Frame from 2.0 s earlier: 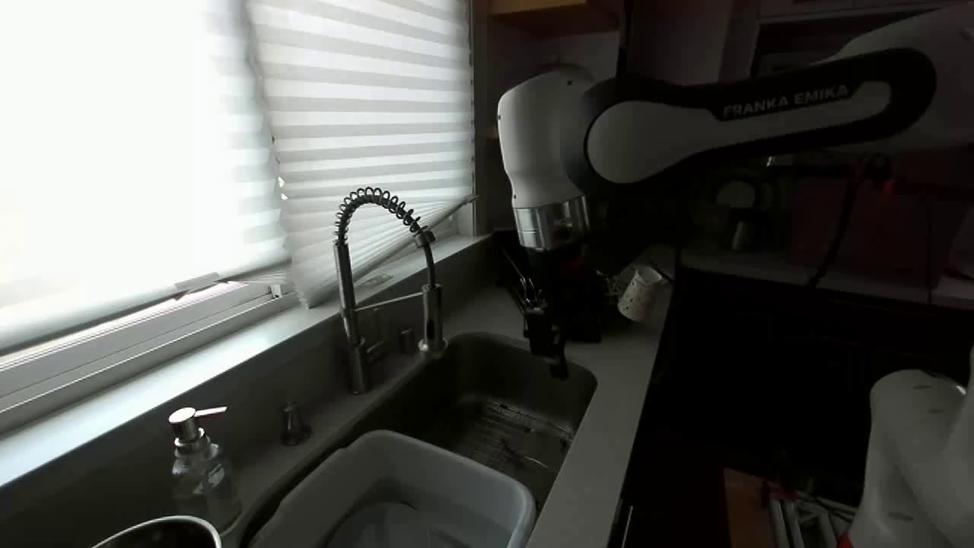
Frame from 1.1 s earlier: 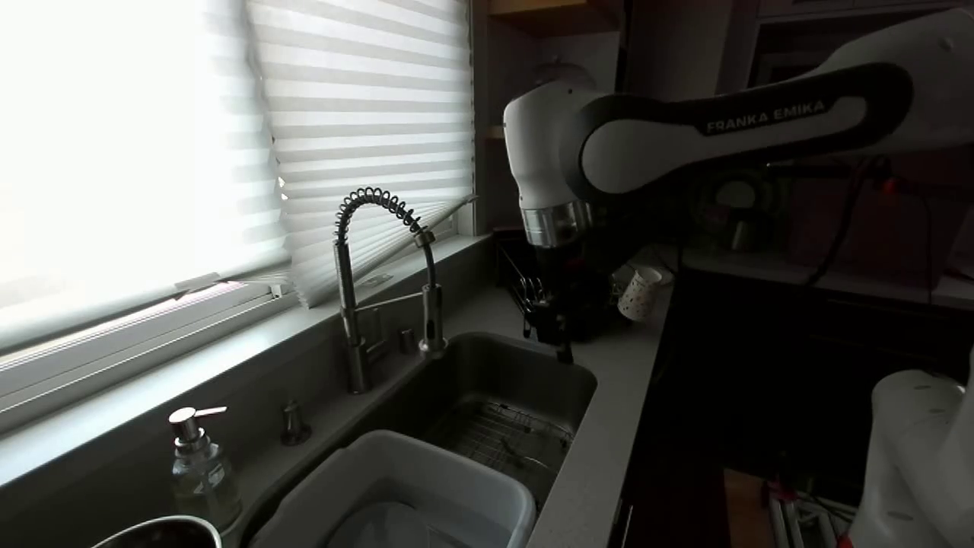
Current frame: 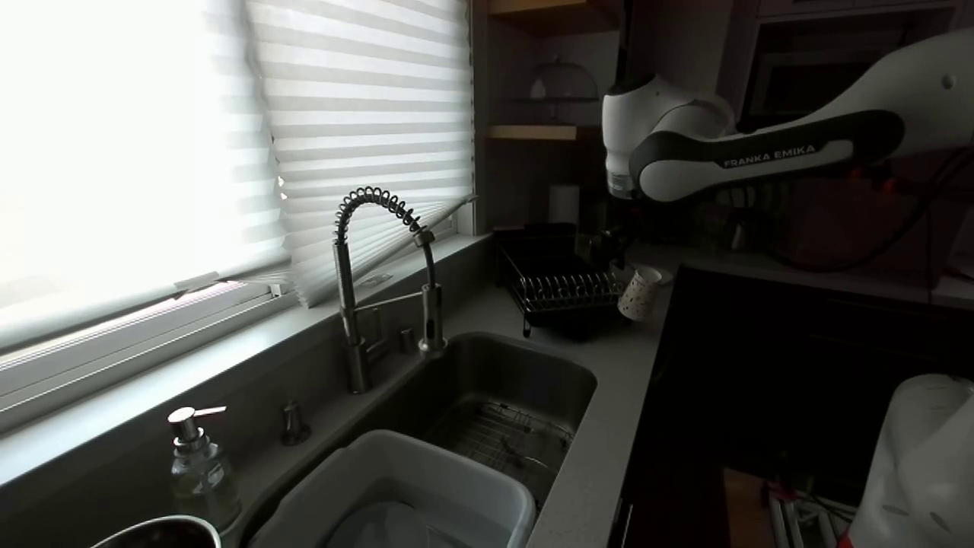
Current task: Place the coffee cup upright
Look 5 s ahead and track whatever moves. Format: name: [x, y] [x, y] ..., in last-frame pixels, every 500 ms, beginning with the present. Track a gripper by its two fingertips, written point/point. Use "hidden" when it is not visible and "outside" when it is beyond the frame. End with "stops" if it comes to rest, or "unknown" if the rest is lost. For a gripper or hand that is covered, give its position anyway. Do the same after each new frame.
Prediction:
gripper: [653, 244]/[621, 266] [666, 247]/[633, 268] [687, 259]/[654, 275] [663, 273]/[632, 283] [660, 273]/[630, 283] [663, 271]/[633, 280] [667, 269]/[638, 276] [660, 278]/[631, 280] stops

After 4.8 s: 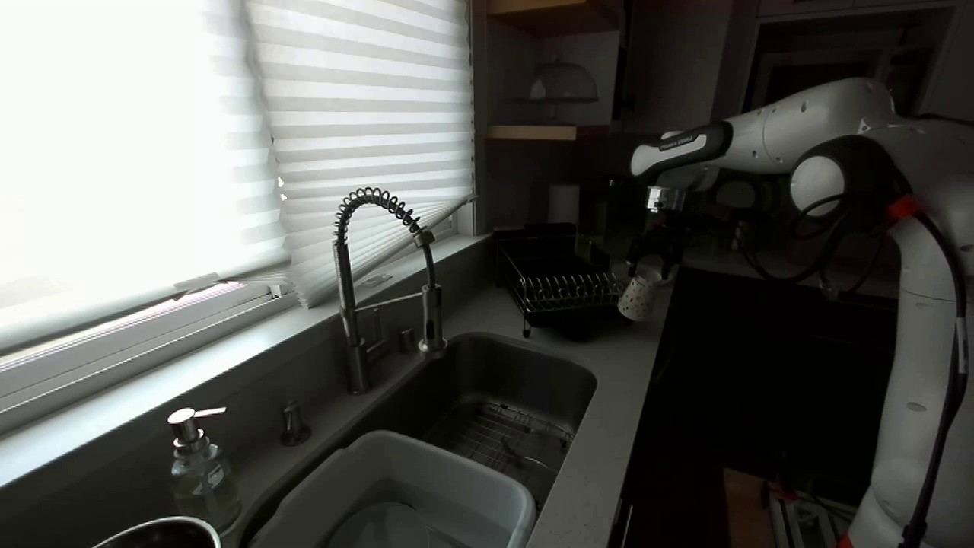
white patterned paper coffee cup: [641, 292] [641, 292] [644, 288] [646, 263] [648, 239] [655, 241] [661, 243] [661, 271] [653, 297] [646, 311] [635, 321]
gripper: [664, 279]/[634, 278] [658, 284]/[636, 283] [659, 277]/[638, 277] [662, 250]/[640, 251] [665, 227]/[644, 230] [670, 214]/[648, 217] [678, 231]/[654, 232] [676, 259]/[650, 258] [665, 298]/[638, 295] [663, 301]/[636, 298] [648, 314]/[621, 312]

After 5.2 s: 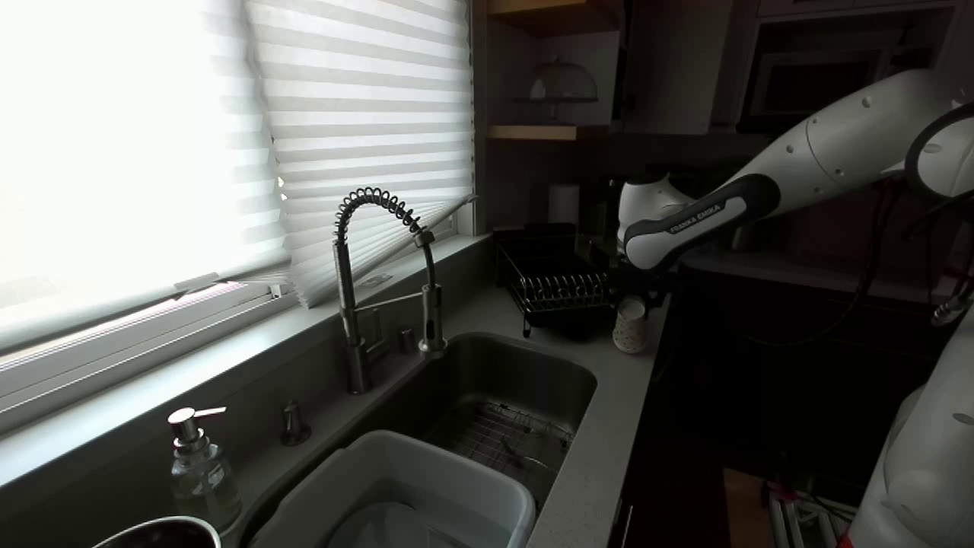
gripper: [644, 317]/[618, 315] [643, 319]/[611, 316] [641, 319]/[605, 316] [641, 308]/[605, 303] [651, 301]/[614, 297] [668, 295]/[630, 293] [668, 300]/[632, 299] [660, 302]/[625, 301] [655, 308]/[621, 305] [648, 311]/[620, 308] [643, 305]/[619, 304]

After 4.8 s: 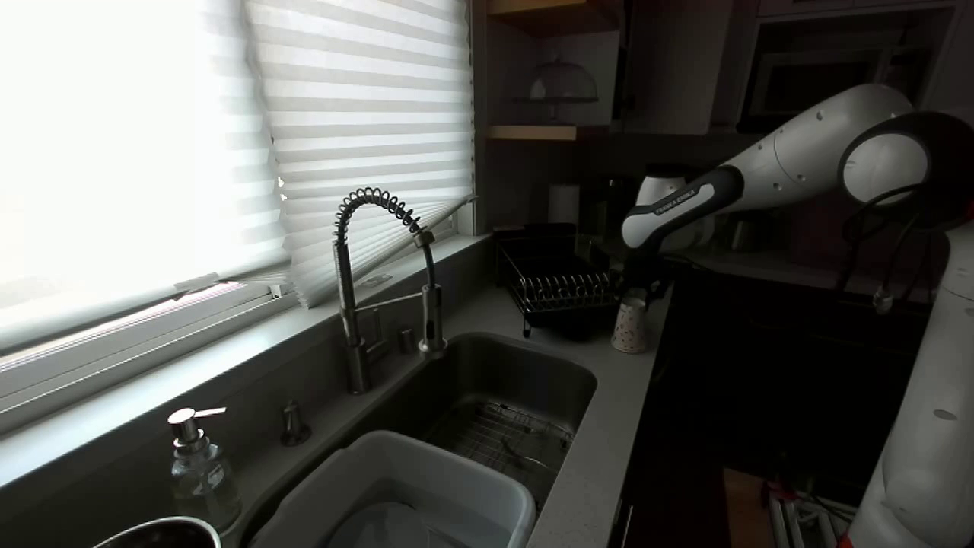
white patterned paper coffee cup: [630, 326] [625, 325] [621, 325] [619, 334] [625, 339] [632, 342] [629, 341] [632, 345] stops
gripper: [644, 310]/[620, 308] [639, 300]/[614, 299] [635, 310]/[609, 307] [633, 325]/[607, 319] [643, 330]/[617, 321] [652, 332]/[626, 324] [646, 333]/[622, 324] [647, 340]/[622, 332] [650, 334]/[617, 324] stops

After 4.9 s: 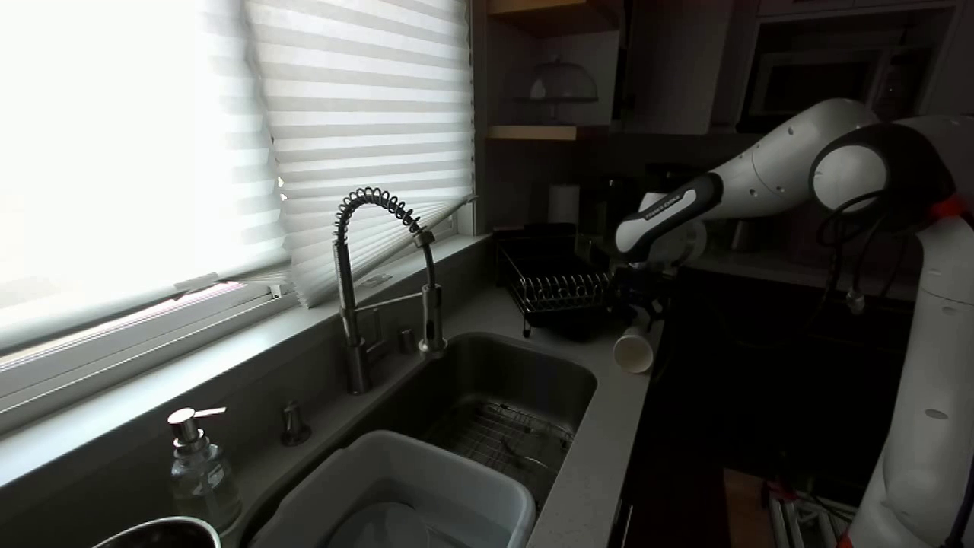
gripper: [647, 331]/[613, 322] [641, 320]/[604, 316] [651, 313]/[616, 320] [649, 312]/[614, 319] [650, 322]/[618, 331] [652, 321]/[627, 335] [657, 326]/[634, 343] [660, 324]/[639, 344] [654, 324]/[638, 347] [654, 325]/[640, 350] [651, 331]/[645, 341]

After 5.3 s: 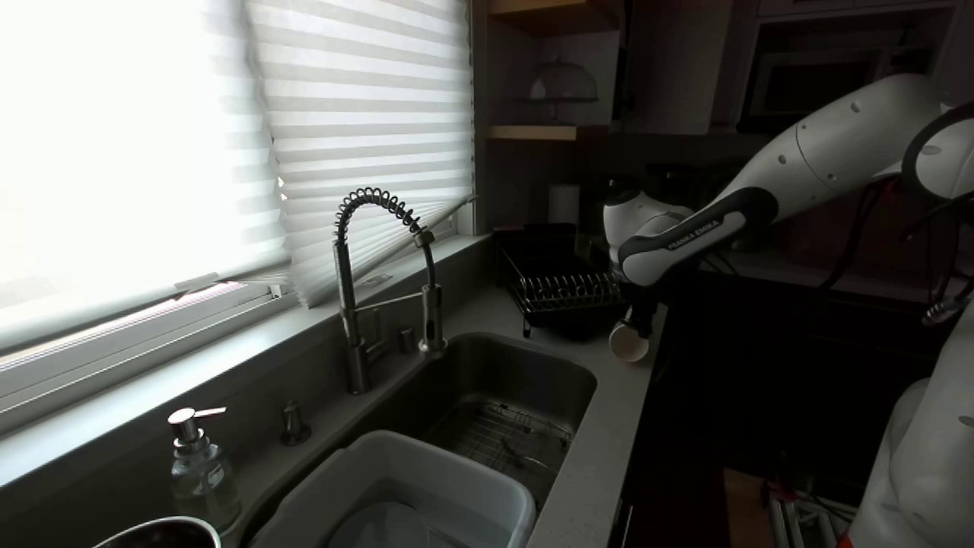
white patterned paper coffee cup: [629, 341] [620, 332] [631, 330] [643, 327] [642, 330] [640, 334] [638, 337] stops
gripper: [647, 333]/[644, 337] [645, 326]/[644, 327] [662, 319]/[661, 320] [673, 325]/[672, 325] [656, 324]/[655, 323] [653, 322]/[651, 322] [661, 328]/[659, 328] [673, 324]/[649, 317] [683, 296]/[642, 289] [693, 255]/[651, 259] [680, 223]/[641, 231]

